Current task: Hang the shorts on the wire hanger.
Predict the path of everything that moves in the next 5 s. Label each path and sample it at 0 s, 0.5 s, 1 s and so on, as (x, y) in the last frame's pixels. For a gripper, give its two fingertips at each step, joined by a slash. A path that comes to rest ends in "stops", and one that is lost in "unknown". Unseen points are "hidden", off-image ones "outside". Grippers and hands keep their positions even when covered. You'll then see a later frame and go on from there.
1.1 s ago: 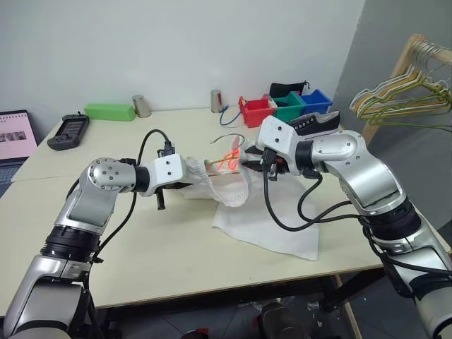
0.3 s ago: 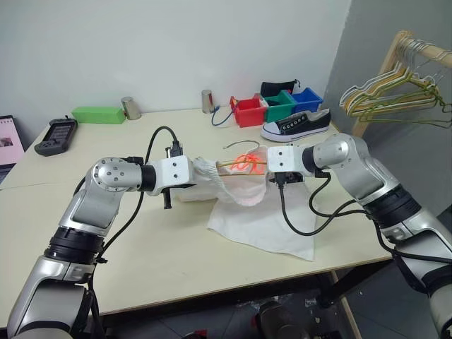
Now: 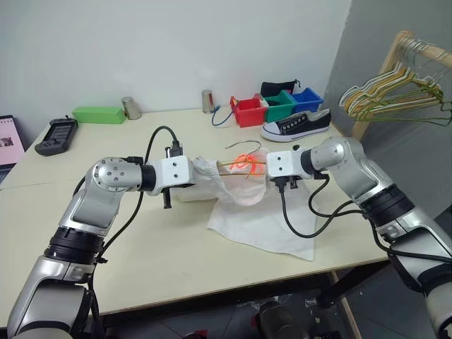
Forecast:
white shorts with orange drawstring: (254, 201) (254, 200) (252, 201) (258, 190) (326, 183) (371, 178) (394, 171) (393, 171) (395, 177) (395, 195) (410, 201)
yellow wire hanger: (248, 164) (251, 162) (264, 167) (299, 162) (386, 160) (436, 146) (450, 126) (446, 129) (445, 127) hidden hidden
left gripper: (211, 173)/(210, 179) (210, 169)/(209, 176) (203, 146)/(201, 176) (199, 105)/(213, 143) (268, 123)/(284, 157) (313, 121)/(331, 156) (335, 112)/(354, 150) (335, 113)/(354, 152) (333, 113)/(352, 151) (310, 120)/(328, 155) (197, 157)/(230, 164)
right gripper: (268, 165)/(268, 169) (270, 162)/(270, 167) (282, 169)/(282, 173) (316, 182)/(314, 186) (403, 173)/(400, 176) (445, 165)/(441, 167) outside outside (451, 110)/(448, 113) (451, 92)/(404, 141) (335, 138)/(297, 151)

